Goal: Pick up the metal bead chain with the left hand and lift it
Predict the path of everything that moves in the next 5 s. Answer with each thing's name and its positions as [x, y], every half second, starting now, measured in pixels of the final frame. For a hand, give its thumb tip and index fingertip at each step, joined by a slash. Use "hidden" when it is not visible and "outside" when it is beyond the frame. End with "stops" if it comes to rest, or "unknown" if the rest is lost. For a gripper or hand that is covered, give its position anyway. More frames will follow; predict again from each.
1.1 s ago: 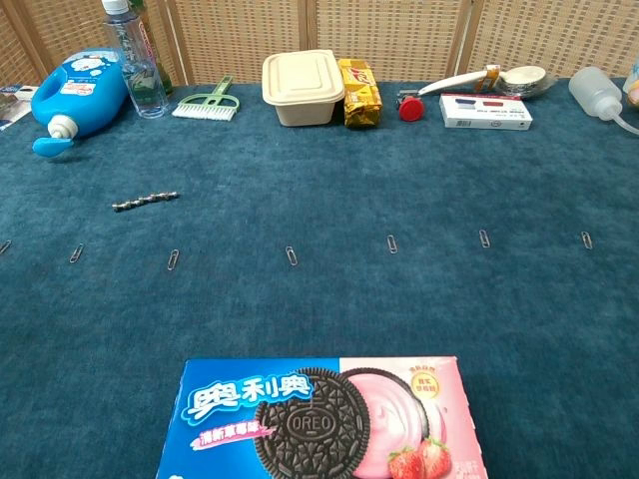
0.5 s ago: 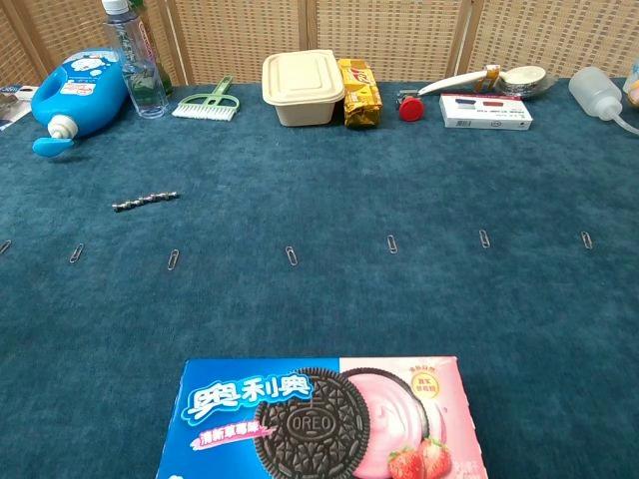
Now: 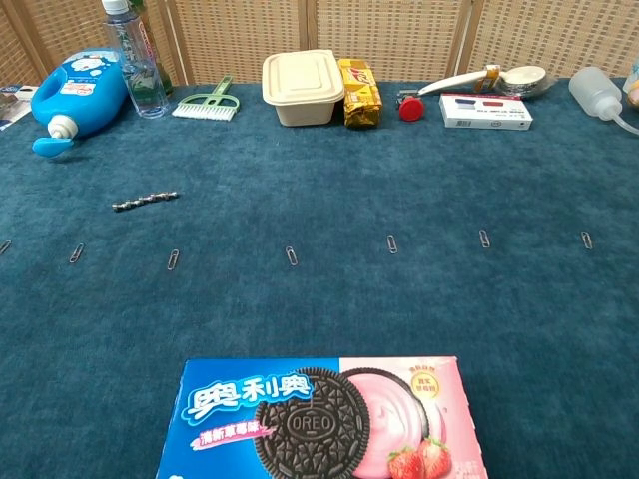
metal bead chain: [146, 201] [146, 201] [146, 201] [146, 201] [146, 201] [146, 201] [146, 201] [146, 201] [143, 202] [139, 198] [136, 191]
left robot hand: outside [96, 109]/[122, 57] [132, 134]/[145, 106] [149, 158]/[155, 137] [167, 174]/[174, 156] [172, 181]/[177, 171] [175, 196]/[179, 186] [176, 201]/[181, 191] [175, 203]/[178, 194] [169, 198]/[172, 192] [161, 191]/[165, 186]

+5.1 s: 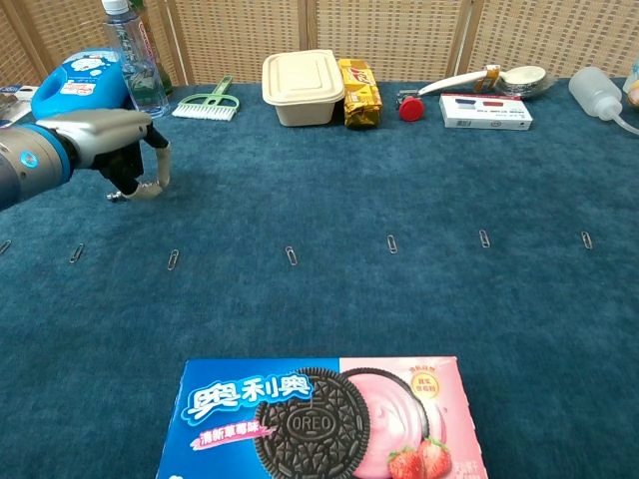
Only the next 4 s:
metal bead chain: [135, 190] [162, 154] [214, 147] [265, 173] [280, 216] [282, 222] [239, 161] [213, 142] [223, 169]
metal paper clip: [292, 256] [292, 256] [292, 256] [292, 256] [290, 258] [290, 246] [250, 187] [221, 166] [202, 179]
left robot hand: [160, 190]/[164, 185] [160, 137]/[165, 131] [205, 124]/[211, 118] [259, 151]/[265, 145] [278, 195]/[284, 190] [280, 204]/[287, 198] [236, 140]/[241, 134] [207, 119]/[212, 113] [193, 115]/[218, 65]

